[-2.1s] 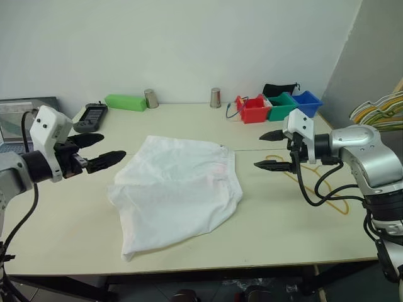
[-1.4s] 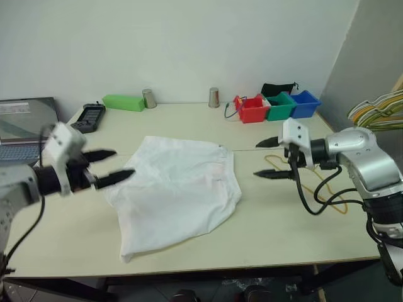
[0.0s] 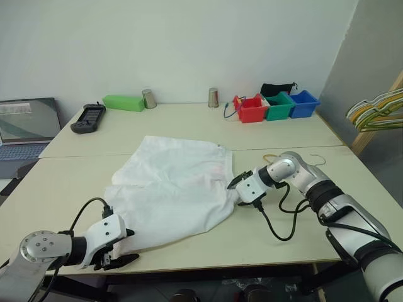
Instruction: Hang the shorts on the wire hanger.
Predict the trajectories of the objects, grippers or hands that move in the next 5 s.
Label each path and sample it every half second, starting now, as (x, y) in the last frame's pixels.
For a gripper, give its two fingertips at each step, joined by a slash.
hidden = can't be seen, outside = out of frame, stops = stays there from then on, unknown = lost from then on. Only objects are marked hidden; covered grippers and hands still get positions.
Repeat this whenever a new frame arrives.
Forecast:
white shorts: (173, 191) (171, 189) (169, 182) (165, 174) (158, 177) (151, 180) (163, 198) (172, 203) (172, 206) (159, 212) (141, 220)
yellow wire hanger: (310, 180) (310, 180) (310, 180) (309, 180) (305, 179) (300, 178) (301, 181) (300, 180) (297, 177) (279, 169) (261, 164)
left gripper: (135, 233)/(140, 255) (134, 237)/(137, 244) (131, 189)/(134, 193) (124, 151)/(126, 153) (104, 197)/(106, 200) (84, 244)/(87, 247) (89, 253)/(91, 256) (95, 252)/(95, 260) (116, 229)/(109, 255) (196, 175)/(199, 202) (230, 159)/(242, 183)
right gripper: (227, 188)/(237, 204) (236, 197)/(237, 201) (230, 176)/(232, 180) (224, 159)/(225, 162) (215, 173)/(216, 176) (207, 187)/(207, 190) (227, 218)/(227, 222) (238, 227)/(239, 235) (259, 212)/(260, 235) (312, 176)/(305, 195) (320, 157)/(310, 176)

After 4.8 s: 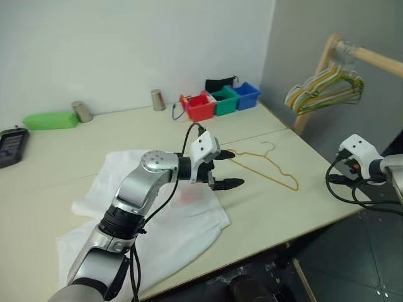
white shorts: (145, 219) (140, 220) (152, 215) (159, 212) (159, 212) (158, 212) (157, 214) (156, 214) stops
yellow wire hanger: (264, 165) (260, 164) (273, 167) (281, 169) (281, 169) (280, 163) (265, 149) (218, 125) (202, 118) (203, 119) (204, 121)
left gripper: (236, 155)/(245, 181) (223, 163)/(238, 185) (217, 159)/(233, 181) (213, 157)/(230, 178) (214, 154)/(231, 175) (207, 150)/(224, 171) (173, 130)/(190, 148) (173, 132)/(183, 151) (177, 143)/(182, 159) (176, 152)/(177, 157) (175, 152)/(176, 155)
right gripper: (334, 161)/(326, 178) (306, 154)/(295, 174) (303, 158)/(294, 178) (303, 163)/(297, 182) (302, 181)/(301, 185) (304, 178)/(304, 181) (298, 160)/(298, 163) (258, 119)/(259, 122) (244, 105)/(245, 109) (244, 103)/(245, 107) (246, 104)/(245, 111)

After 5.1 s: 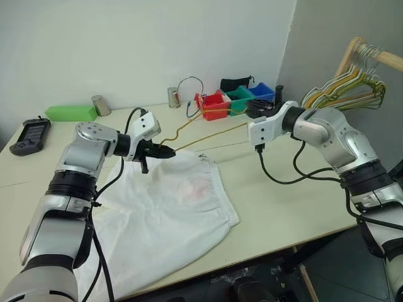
white shorts: (154, 216) (154, 216) (154, 216) (154, 216) (154, 216) (154, 216) (156, 215) (162, 213) (164, 212) stops
yellow wire hanger: (205, 121) (216, 130) (220, 137) (221, 137) (220, 135) (228, 138) (251, 155) (287, 195) (277, 203) (286, 204) (282, 204)
left gripper: (175, 152)/(176, 154) (174, 139)/(175, 142) (185, 137)/(185, 141) (186, 136)/(186, 140) (186, 132)/(187, 143) (183, 122)/(188, 147) (177, 131)/(189, 160) (173, 164)/(191, 188) (167, 182)/(185, 204) (163, 187)/(181, 208) (161, 188)/(180, 210)
right gripper: (246, 104)/(246, 113) (256, 113)/(256, 141) (260, 120)/(259, 147) (263, 131)/(263, 139) (264, 133)/(264, 136) (268, 141)/(268, 144) (285, 172)/(285, 175) (315, 233)/(316, 236) (300, 249)/(302, 252) (307, 251)/(308, 254) (303, 251)/(304, 254)

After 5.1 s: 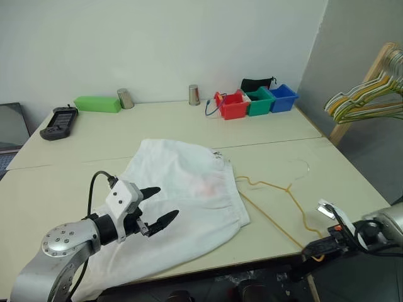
white shorts: (166, 209) (168, 209) (170, 208) (173, 195) (176, 181) (174, 178) (168, 183) (164, 183) (163, 184) (161, 188) (162, 190)
yellow wire hanger: (281, 204) (262, 189) (251, 178) (239, 146) (219, 126) (198, 128) (188, 135) (186, 136) (184, 132) (181, 139) (172, 132)
left gripper: (161, 189)/(179, 211) (161, 187)/(179, 210) (161, 186)/(179, 209) (160, 180)/(176, 204) (145, 130)/(161, 157) (142, 93)/(153, 123) (159, 113)/(161, 138) (160, 126)/(159, 139) (157, 131)/(158, 134) (157, 147)/(158, 148) (151, 150)/(152, 152)
right gripper: (301, 251)/(302, 254) (276, 232)/(277, 234) (259, 214)/(260, 217) (245, 184)/(246, 186) (238, 154)/(238, 156) (232, 140)/(233, 142) (226, 136)/(226, 139) (225, 135)/(225, 138) (224, 134)/(224, 138) (250, 130)/(241, 155) (231, 152)/(224, 165)

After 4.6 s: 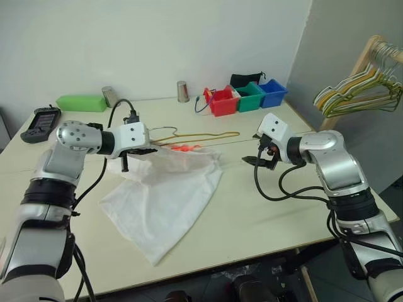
white shorts: (160, 189) (162, 191) (163, 192) (168, 195) (175, 198) (177, 198) (180, 198) (192, 192) (205, 186) stops
yellow wire hanger: (179, 137) (170, 131) (164, 127) (166, 139) (170, 154) (170, 159) (169, 163) (179, 161) (189, 159) (191, 161) (190, 162)
left gripper: (156, 149)/(157, 151) (150, 151)/(151, 153) (146, 151)/(147, 153) (146, 164)/(146, 166) (146, 177)/(146, 179) (144, 178)/(144, 180) (144, 181)/(145, 183) (152, 176)/(153, 178) (161, 172)/(162, 174) stops
right gripper: (253, 137)/(241, 159) (226, 156)/(219, 167) (210, 167)/(208, 170) (217, 162)/(217, 164) (225, 158)/(225, 160) (227, 159)/(228, 161) (228, 159)/(229, 161) (226, 157)/(226, 159) (223, 155)/(224, 157) (226, 160)/(227, 162) (229, 167)/(230, 169)

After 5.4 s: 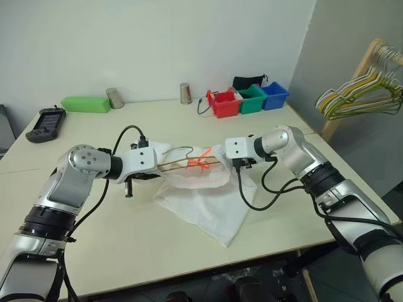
white shorts: (203, 185) (200, 184) (198, 183) (196, 183) (214, 192) (242, 208) (307, 176) (354, 154) (372, 154) (358, 167) (358, 179)
yellow wire hanger: (188, 162) (185, 161) (184, 157) (183, 149) (222, 154) (280, 162) (363, 145) (397, 118) (401, 116) (394, 129) (400, 137)
left gripper: (159, 174)/(161, 176) (160, 166)/(162, 174) (153, 154)/(157, 171) (133, 139)/(140, 165) (169, 133)/(179, 158) (243, 141)/(252, 165) (274, 120)/(290, 146) (284, 103)/(308, 130) (283, 101)/(307, 126) (283, 101)/(306, 126) (283, 98)/(305, 123)
right gripper: (228, 161)/(229, 164) (224, 160)/(224, 163) (221, 159)/(222, 162) (221, 157)/(222, 160) (249, 177)/(250, 180) (292, 204)/(293, 207) (361, 177)/(363, 179) (398, 145)/(401, 146) (399, 148)/(402, 150) (398, 149)/(401, 151) (400, 160)/(402, 162)

